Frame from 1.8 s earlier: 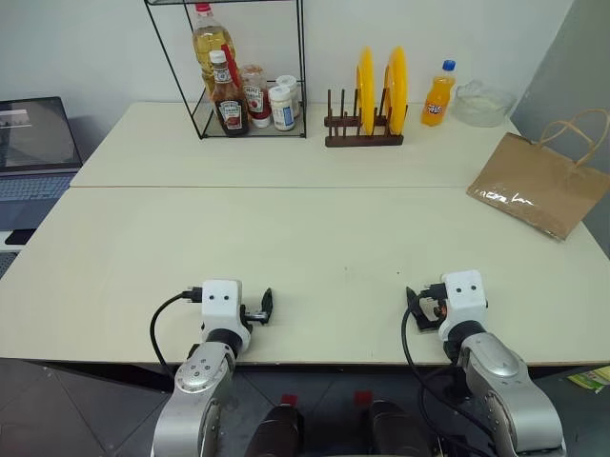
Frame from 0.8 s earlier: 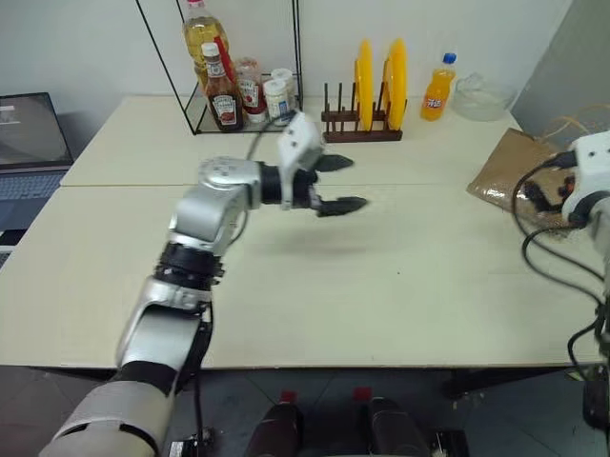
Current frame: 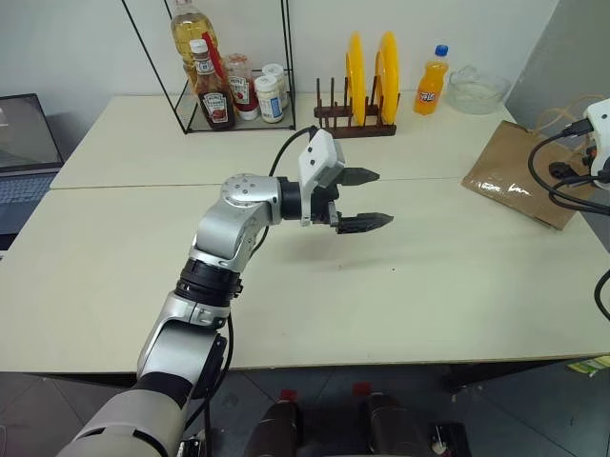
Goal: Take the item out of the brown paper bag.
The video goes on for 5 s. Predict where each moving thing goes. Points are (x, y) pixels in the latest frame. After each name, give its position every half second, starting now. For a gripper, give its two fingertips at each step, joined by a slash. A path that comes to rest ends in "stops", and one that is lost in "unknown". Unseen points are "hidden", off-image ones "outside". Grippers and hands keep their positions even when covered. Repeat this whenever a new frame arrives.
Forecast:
brown paper bag: (538, 179) (538, 179) (538, 179) (538, 179) (535, 177) (526, 173) (518, 172) (509, 171) stops
left gripper: (394, 218)/(379, 176) (400, 215)/(384, 173) (405, 213)/(388, 171) (402, 215)/(385, 174) (399, 218)/(380, 177) (396, 218)/(376, 177) (392, 214)/(371, 174) (388, 211)/(366, 172) (389, 210)/(367, 172) (393, 211)/(372, 173) (397, 212)/(376, 173)
right gripper: (550, 168)/(588, 150) (554, 171)/(594, 152) (553, 175)/(592, 155) (558, 163)/(595, 148) (558, 142)/(589, 140) (555, 137)/(575, 139) (540, 136)/(552, 135) (525, 134)/(530, 131) (517, 142)/(520, 137) (511, 152)/(514, 147) (504, 163)/(508, 157)

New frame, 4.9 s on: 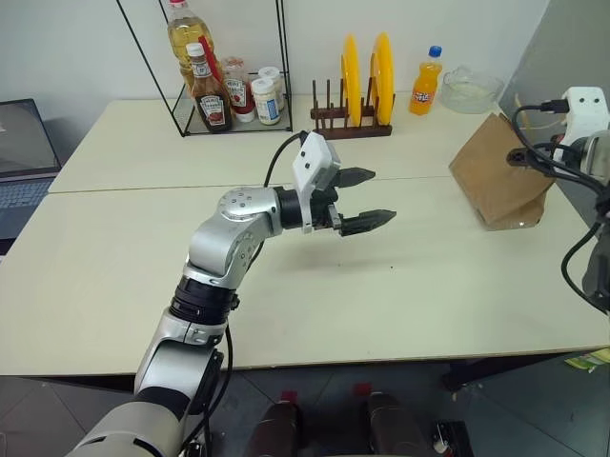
brown paper bag: (505, 173) (493, 172) (477, 171) (437, 173) (321, 191) (287, 211) (300, 202) (297, 202) (284, 209) (289, 208) (295, 209)
left gripper: (396, 212)/(376, 173) (382, 212)/(361, 174) (362, 212)/(342, 174) (334, 216)/(313, 180) (281, 235)/(247, 209) (252, 245)/(209, 227) (254, 236)/(211, 217) (257, 232)/(214, 213) (255, 232)/(212, 212) (250, 229)/(210, 211) (236, 147)/(201, 123)
right gripper: (506, 160)/(510, 154) (497, 162)/(501, 157) (489, 160)/(492, 156) (456, 161)/(459, 157) (341, 174)/(344, 171) (306, 191)/(309, 187) (315, 183)/(318, 180) (312, 183)/(315, 179) (305, 191)/(309, 183) (350, 199)/(357, 160) (355, 232)/(384, 204)

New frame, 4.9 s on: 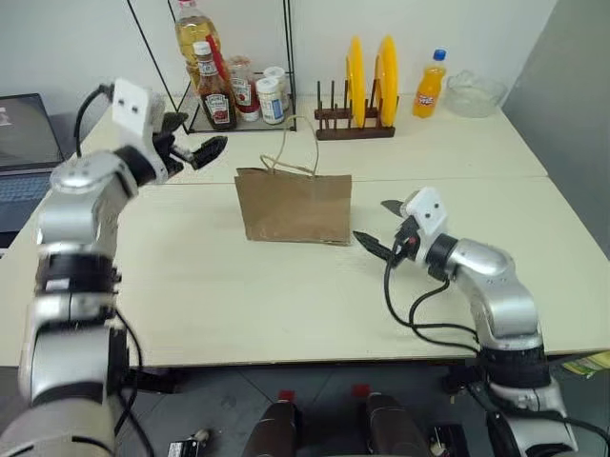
brown paper bag: (295, 207) (295, 216) (280, 267) (283, 269) (286, 267) (286, 257) (285, 247) (286, 247) (293, 243) (299, 240) (302, 237)
left gripper: (227, 139)/(188, 116) (274, 178)/(254, 152) (243, 267)/(257, 228) (222, 337)/(256, 291) (285, 317)/(298, 281) (307, 254)/(309, 245) (314, 229)/(315, 225) (314, 229)/(315, 225) (311, 205)/(312, 201) (309, 181)/(310, 177) (310, 160)/(311, 156)
right gripper: (353, 231)/(380, 203) (362, 236)/(398, 210) (377, 235)/(410, 209) (361, 264)/(383, 228) (363, 306)/(375, 263) (353, 323)/(353, 279) (318, 322)/(312, 289) (280, 316)/(275, 298) (288, 313)/(284, 301) (295, 309)/(293, 303) (300, 308)/(299, 305)

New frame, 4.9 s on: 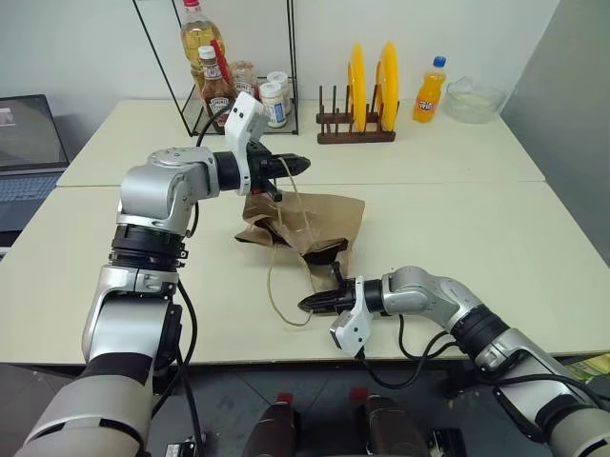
cola bottle with red label: hidden (297, 237) (299, 239) (300, 238) (302, 235) (304, 232) (307, 231) (307, 236) (307, 240) (341, 191) (413, 129)
left gripper: (310, 165)/(311, 161) (311, 142)/(311, 138) (311, 145)/(311, 141) stops
right gripper: (299, 308)/(298, 305) (302, 311)/(302, 308) (342, 331)/(333, 296) (298, 293)/(299, 262) (279, 266)/(285, 241) (272, 245)/(282, 224) (272, 238)/(281, 218) (279, 245)/(286, 222) (286, 251)/(292, 226) (328, 216)/(343, 183) (396, 158)/(426, 124)

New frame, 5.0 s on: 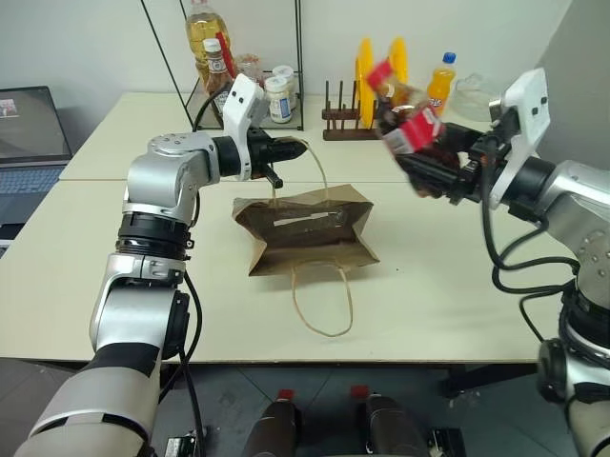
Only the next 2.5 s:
brown paper bag: (306, 229) (298, 229) (296, 229) (298, 207) (301, 202) (304, 203)
cola bottle with red label: (413, 129) (463, 220) (474, 239) (478, 241) (481, 244) (482, 246)
left gripper: (308, 147)/(308, 143) (313, 148)/(313, 144) (311, 150)/(311, 146) (291, 134)/(271, 120) (238, 197)/(204, 184) (211, 285)/(166, 277)
right gripper: (396, 158)/(426, 124) (450, 235)/(471, 209) (453, 233)/(480, 203) (421, 219)/(457, 197) (412, 244)/(452, 229) (408, 280)/(450, 271)

